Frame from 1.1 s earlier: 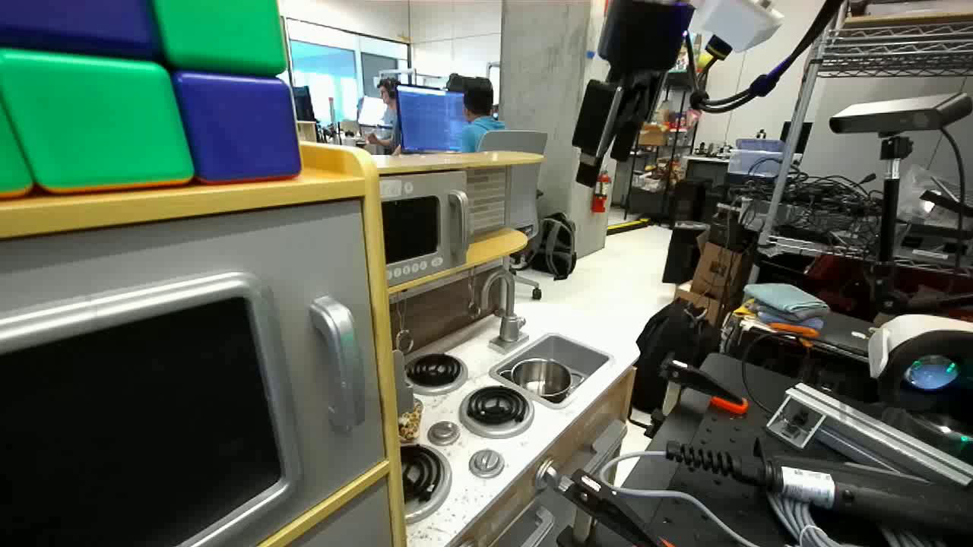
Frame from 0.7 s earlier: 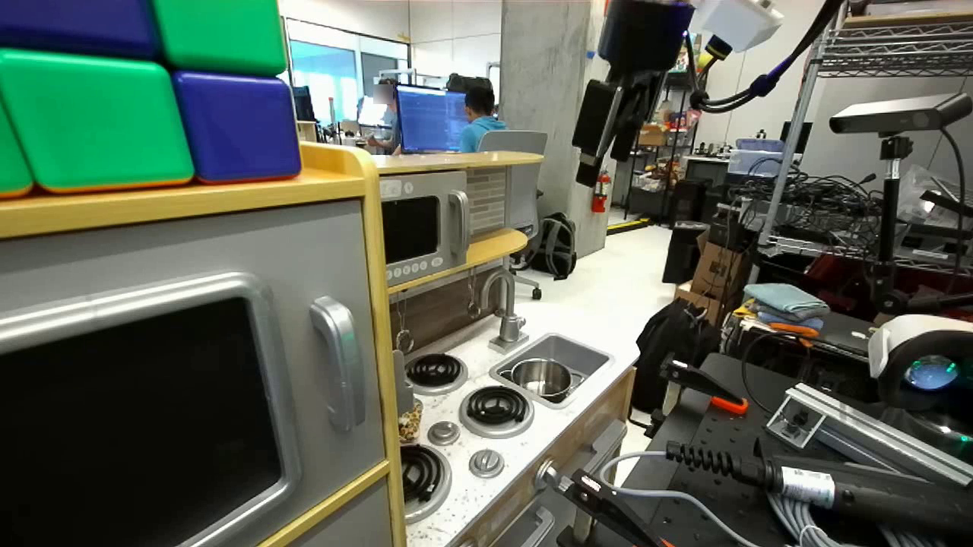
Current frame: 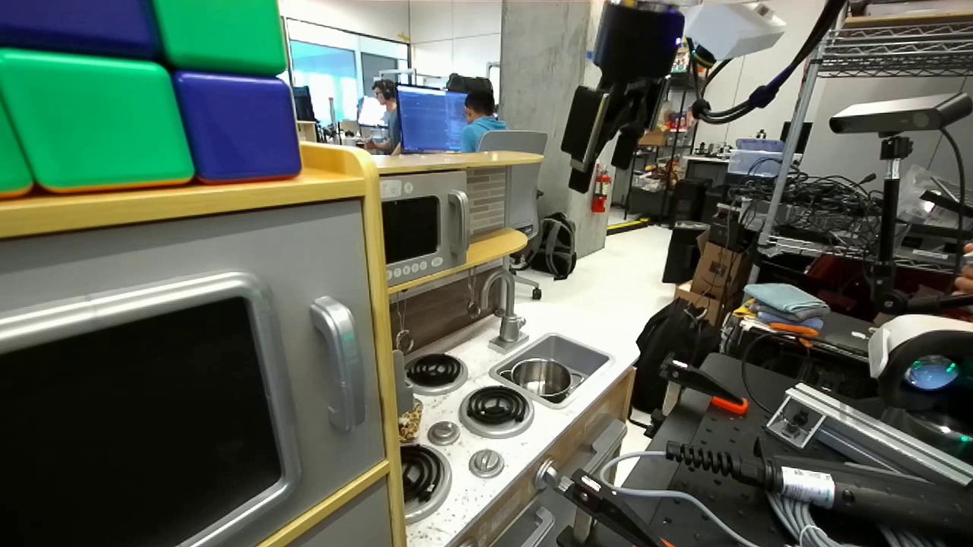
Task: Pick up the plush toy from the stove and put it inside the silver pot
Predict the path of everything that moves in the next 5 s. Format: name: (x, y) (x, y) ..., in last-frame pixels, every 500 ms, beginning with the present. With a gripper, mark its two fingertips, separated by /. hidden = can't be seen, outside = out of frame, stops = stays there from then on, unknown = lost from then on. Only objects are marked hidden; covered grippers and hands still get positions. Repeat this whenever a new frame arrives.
gripper: (617, 168)/(579, 189) (566, 249)/(512, 268) (546, 300)/(496, 320) (543, 284)/(508, 308) (531, 291)/(504, 312) (523, 311)/(496, 334) (474, 384)/(436, 409) (455, 393)/(415, 415) (443, 401)/(401, 423) (425, 416)/(393, 433) (402, 391)/(392, 394)

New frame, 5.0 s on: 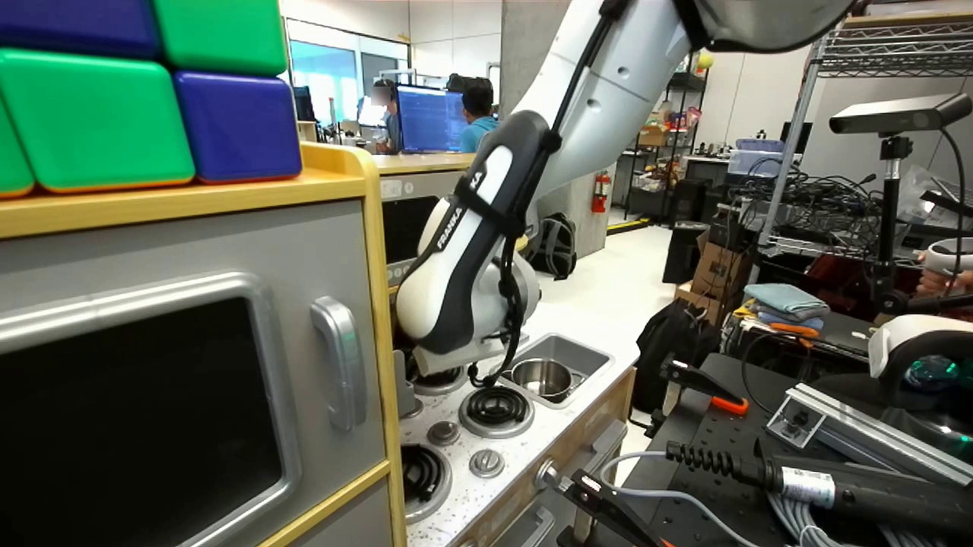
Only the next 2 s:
spotted brown plush toy: hidden (472, 365) (556, 332) (549, 355) (540, 378)
gripper: (402, 391)/(392, 394) (484, 360)/(479, 361) (563, 331)/(559, 332) (560, 336)/(545, 337) (567, 308)/(529, 309)

